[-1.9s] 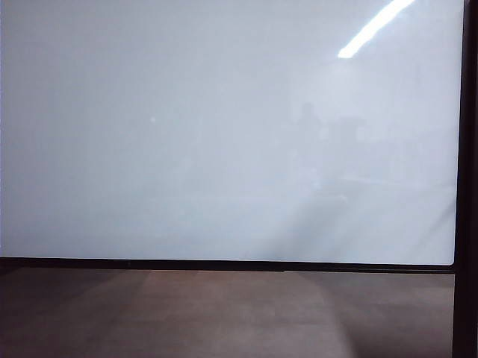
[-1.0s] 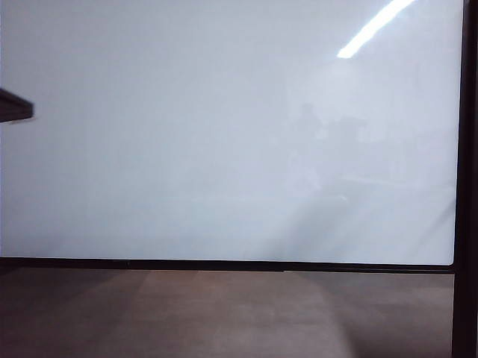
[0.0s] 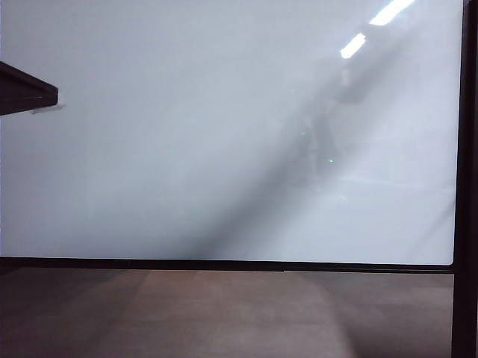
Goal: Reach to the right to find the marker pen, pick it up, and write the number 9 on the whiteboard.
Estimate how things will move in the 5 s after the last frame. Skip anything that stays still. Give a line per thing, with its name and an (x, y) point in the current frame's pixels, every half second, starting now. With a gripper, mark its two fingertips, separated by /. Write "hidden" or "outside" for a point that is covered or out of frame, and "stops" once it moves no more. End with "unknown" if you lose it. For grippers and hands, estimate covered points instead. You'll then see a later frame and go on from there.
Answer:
left gripper: (58, 93)/(59, 103) (58, 93)/(59, 103) (58, 93)/(59, 103) (58, 93)/(59, 103) (58, 93)/(59, 103) (58, 93)/(59, 103) (58, 93)/(59, 103) (58, 93)/(59, 103) (25, 108)/(25, 117) outside outside

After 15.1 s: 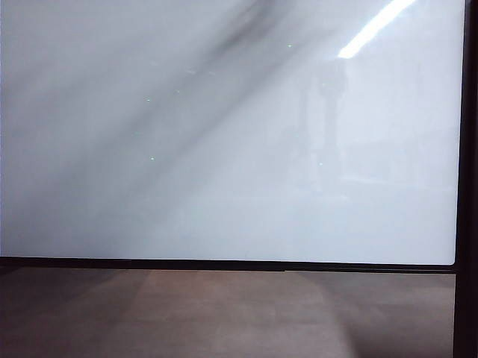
marker pen: hidden hidden hidden hidden (341, 11) (326, 17) (306, 24) hidden hidden hidden hidden
right gripper: outside outside outside outside (342, 21)/(351, 15) (327, 26)/(336, 21) (307, 34)/(316, 28) outside outside outside outside

